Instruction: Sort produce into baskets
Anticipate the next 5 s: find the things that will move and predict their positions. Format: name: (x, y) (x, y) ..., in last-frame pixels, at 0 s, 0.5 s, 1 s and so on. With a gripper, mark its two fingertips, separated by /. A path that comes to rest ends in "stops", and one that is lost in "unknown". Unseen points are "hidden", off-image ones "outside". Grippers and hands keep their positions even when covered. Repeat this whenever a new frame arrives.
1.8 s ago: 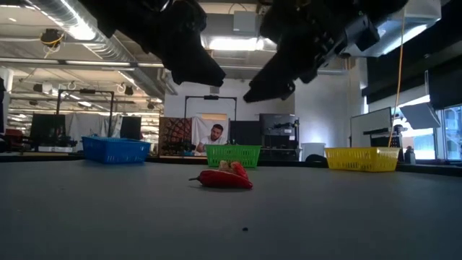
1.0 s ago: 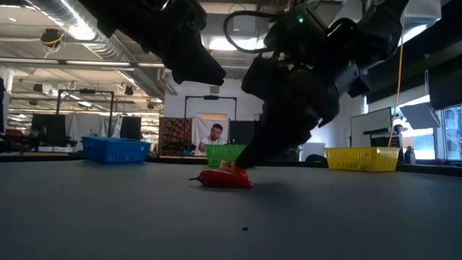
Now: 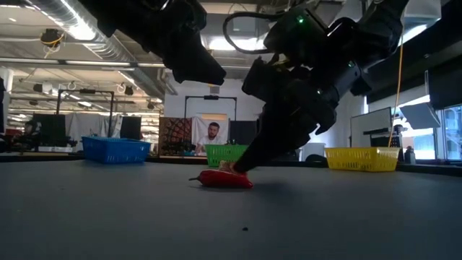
red-capped toy mushroom: (235, 171) (252, 136) (249, 94) (243, 77) (244, 81) (240, 79) (210, 88) (179, 101) (152, 114) (131, 125) hidden
robot's left gripper: (223, 82)/(224, 75) (223, 84)/(223, 78) (238, 92)/(236, 87) (240, 88)/(238, 83) (239, 87)/(238, 86) (237, 83)/(237, 83) (207, 89)/(207, 89) (168, 100)/(168, 100) (137, 112)/(138, 112) (123, 127)/(124, 127) (121, 126)/(127, 130)
robot's right gripper: (237, 172)/(237, 172) (254, 128)/(254, 129) (251, 90)/(251, 91) (242, 74)/(242, 75) (245, 78)/(245, 79) (259, 73)/(257, 80) (272, 93)/(269, 101) (258, 122)/(257, 127) (253, 122)/(253, 128) stops

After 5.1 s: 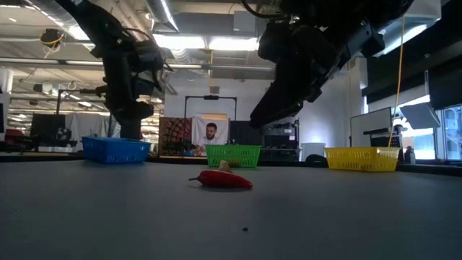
small beige produce piece: (224, 168) (224, 168) (224, 168) (224, 168) (227, 168) (230, 168) (222, 161) (199, 144) (176, 127) (149, 121) (130, 127)
robot's left gripper: (125, 126)/(131, 130) (177, 121)/(179, 119) (207, 112)/(205, 109) (219, 147)/(214, 145) (219, 178)/(214, 175) (222, 178)/(219, 177) (216, 173)/(215, 173) (194, 119)/(193, 118) (173, 110)/(174, 109) (145, 124)/(146, 124) (122, 126)/(123, 127)

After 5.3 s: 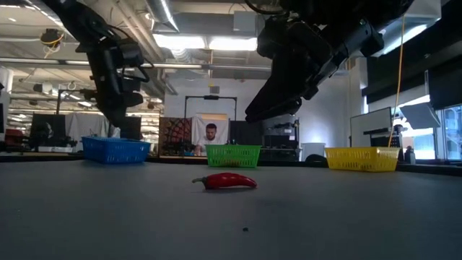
red chili pepper: (227, 181) (227, 181) (227, 181) (227, 181) (227, 181) (227, 181) (229, 181) (231, 181) (223, 159) (216, 125) (216, 110)
robot's left gripper: (118, 126)/(122, 127) (135, 127)/(140, 126) (170, 112)/(171, 109) (199, 97)/(194, 91) (229, 124)/(220, 118) (238, 154)/(227, 148) (233, 184)/(223, 176) (227, 186)/(225, 185) (223, 162)/(221, 160) (215, 125)/(214, 124) (215, 107)/(216, 107)

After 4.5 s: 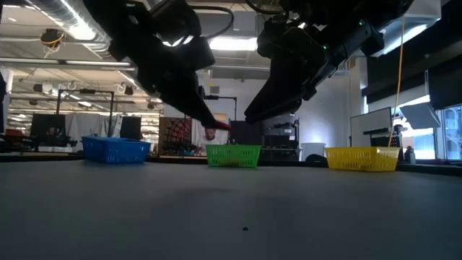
red chili pepper: (216, 125) (216, 110) (219, 112) (225, 126) (228, 152) (230, 163) stops
robot's left gripper: (215, 125)/(214, 124) (215, 107)/(216, 107) (216, 108)/(218, 108) (226, 124)/(227, 124) (222, 137)/(223, 138) (221, 136)/(226, 136) (223, 107)/(228, 107) (216, 79)/(219, 76) (185, 53)/(183, 44) (117, 31)/(103, 12) (16, 31)/outside
robot's right gripper: (246, 116)/(248, 122) (245, 116)/(247, 121) (244, 116)/(246, 121) (244, 116)/(246, 121) (244, 116)/(247, 121) (244, 116)/(247, 121) (245, 117)/(247, 122) (244, 116)/(247, 122) (245, 114)/(248, 121) (250, 107)/(253, 115) (250, 108)/(253, 115)

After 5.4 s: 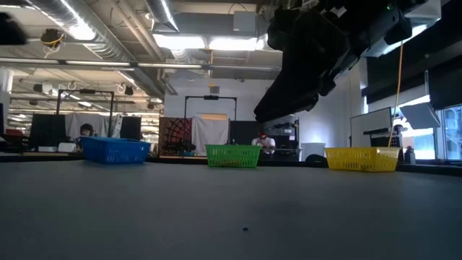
red chili pepper: hidden hidden hidden hidden hidden hidden (70, 58) (155, 22) (195, 4) hidden hidden
robot's left gripper: outside outside outside outside outside outside (102, 56)/(99, 52) outside (205, 0)/outside outside outside
robot's right gripper: (256, 115)/(258, 122) (261, 120)/(263, 127) (262, 122)/(264, 128) (263, 123)/(264, 128) (262, 122)/(264, 128) (247, 103)/(250, 112) (218, 43)/(225, 72) (210, 12)/(216, 48) outside/(199, 26) outside/(200, 17) outside/(200, 11)

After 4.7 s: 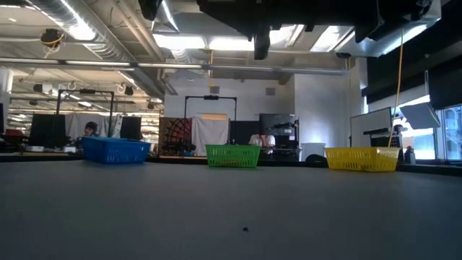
red chili pepper: hidden hidden hidden hidden hidden (239, 99) (249, 122) (255, 137) (255, 138) hidden hidden
robot's left gripper: outside outside outside (188, 6)/outside (171, 51)/(171, 42) (178, 70)/(179, 65) (179, 72)/(180, 68) (181, 74)/(183, 70) stops
robot's right gripper: outside/(200, 8) outside/(199, 9) (197, 3)/(198, 8) (199, 13)/(201, 17) (221, 74)/(223, 75) (239, 103)/(241, 103) (250, 116)/(252, 117) (253, 136)/(255, 137) (254, 137)/(256, 138) (249, 133)/(257, 136) (226, 93)/(233, 99)

